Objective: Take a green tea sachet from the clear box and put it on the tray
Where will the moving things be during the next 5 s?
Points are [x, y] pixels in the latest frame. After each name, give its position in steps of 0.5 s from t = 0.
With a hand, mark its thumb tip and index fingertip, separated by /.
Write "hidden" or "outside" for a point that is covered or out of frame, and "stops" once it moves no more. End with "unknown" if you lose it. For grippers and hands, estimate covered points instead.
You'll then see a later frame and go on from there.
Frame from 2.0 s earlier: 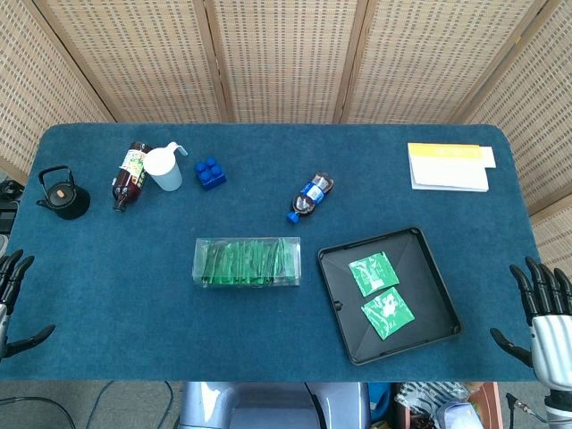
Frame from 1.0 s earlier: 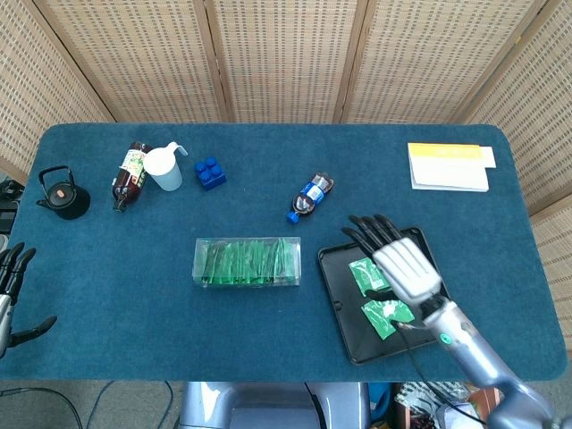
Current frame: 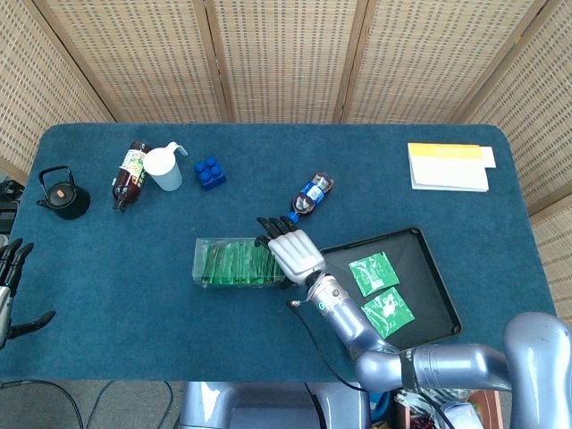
clear plastic box with hinged lid: [247, 262] [246, 260] [244, 257] [242, 254] [242, 251] [242, 249] [243, 250] [245, 251] [256, 254] [256, 246] [255, 244]
left robot hand: [55, 312]/[33, 244] [53, 311]/[30, 243] [51, 310]/[27, 241] [49, 308]/[23, 239] [47, 306]/[21, 237] [47, 305]/[20, 236] [47, 305]/[21, 236] [47, 306]/[21, 236] [50, 307]/[24, 237] stops
right robot hand: [279, 285]/[256, 244] [275, 281]/[257, 245] [270, 265]/[256, 238] [260, 247]/[247, 224] [245, 237]/[233, 215] [239, 233]/[228, 213] [241, 235]/[231, 214] [241, 236]/[231, 217] [251, 240]/[243, 220] [246, 230]/[231, 191] [266, 227]/[245, 179]

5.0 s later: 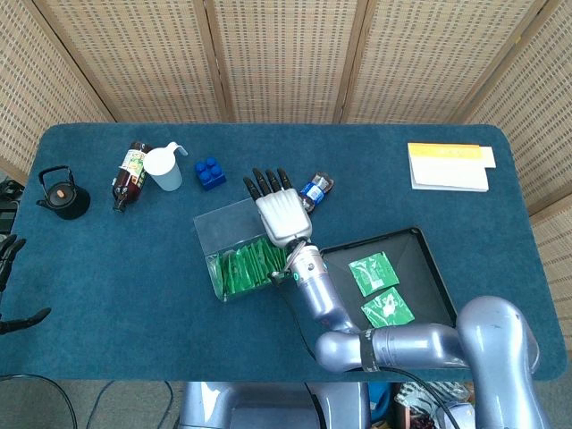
green tea sachet: hidden hidden hidden hidden hidden hidden hidden hidden hidden [298, 254] [319, 247]
left robot hand: [50, 309]/[25, 240] [55, 312]/[34, 242] [57, 311]/[37, 241] [57, 310]/[36, 241] [57, 310]/[37, 241] stops
right robot hand: [266, 227]/[245, 179] [289, 256]/[269, 223] [293, 258]/[274, 235] [293, 257]/[275, 235] [291, 256]/[275, 238] [290, 256]/[277, 240] [290, 254]/[282, 243] [291, 253]/[285, 245] [291, 251]/[283, 243] [291, 245]/[281, 234] [321, 243]/[313, 232]

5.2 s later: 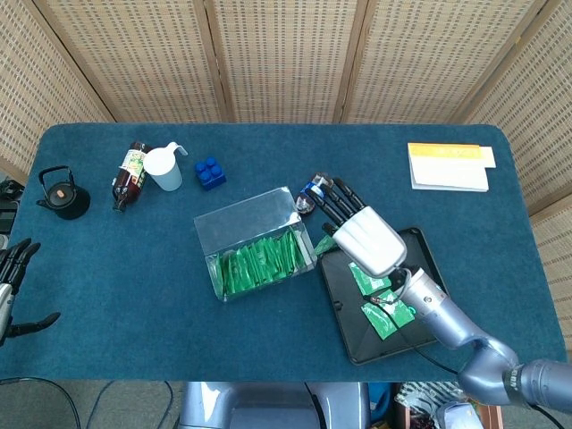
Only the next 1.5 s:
green tea sachet: [328, 244] [370, 277] [378, 286] [374, 288]
right robot hand: [333, 242]/[326, 231] [383, 274]/[376, 261] [405, 289]/[395, 263] [433, 306]/[425, 246]

